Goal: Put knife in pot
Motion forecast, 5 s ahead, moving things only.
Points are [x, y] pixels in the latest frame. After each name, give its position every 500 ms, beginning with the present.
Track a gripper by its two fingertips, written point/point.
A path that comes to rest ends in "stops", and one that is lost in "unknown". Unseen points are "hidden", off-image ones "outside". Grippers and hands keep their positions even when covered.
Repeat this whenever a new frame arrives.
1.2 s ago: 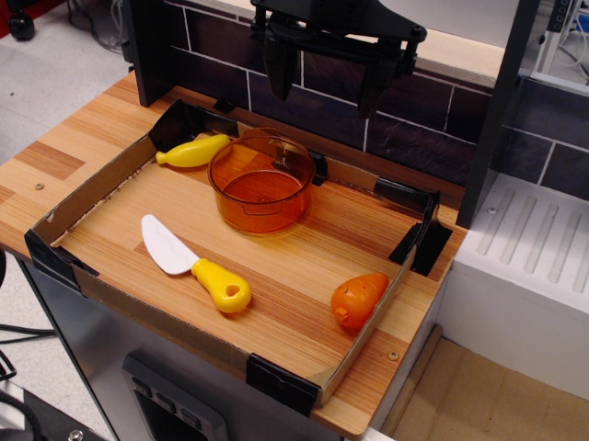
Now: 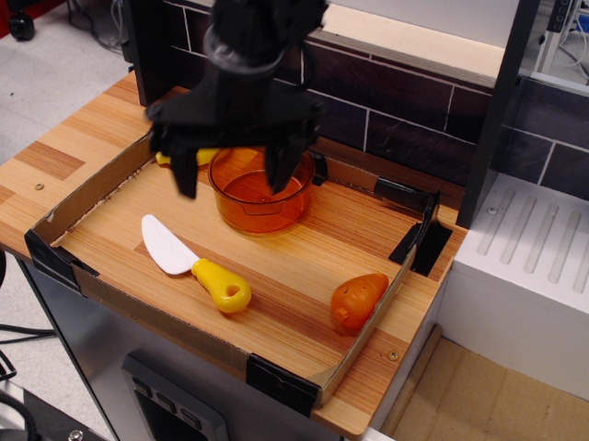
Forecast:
toy knife with white blade and yellow handle: [196, 265] [196, 265] [196, 265] [196, 265] [202, 261] [198, 225] [201, 179] [219, 138] [227, 120] [225, 123] [243, 153]
black robot gripper: [188, 197]/[277, 192] [181, 241]/[267, 226] [174, 279]/[257, 259] [182, 293]/[260, 274] [176, 315]/[242, 302] [179, 281]/[237, 266] [192, 237]/[245, 217] [229, 192]/[271, 168] [250, 166]/[283, 141] [242, 160]/[274, 136] [229, 161]/[274, 130]

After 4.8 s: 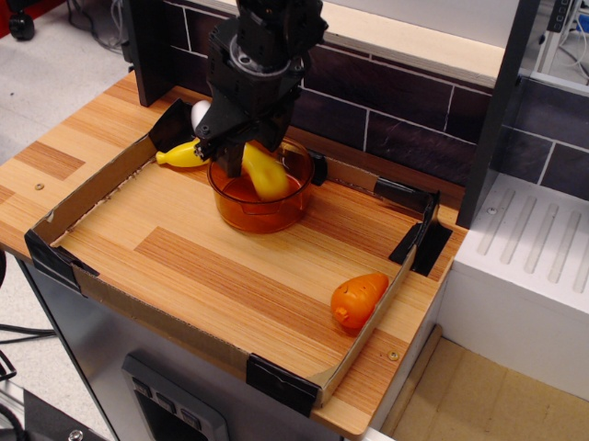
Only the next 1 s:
toy knife with white blade and yellow handle: [240, 152] [248, 156] [256, 161]
black robot gripper: [232, 177]/[273, 151] [226, 136]/[276, 100] [220, 94]/[279, 49]

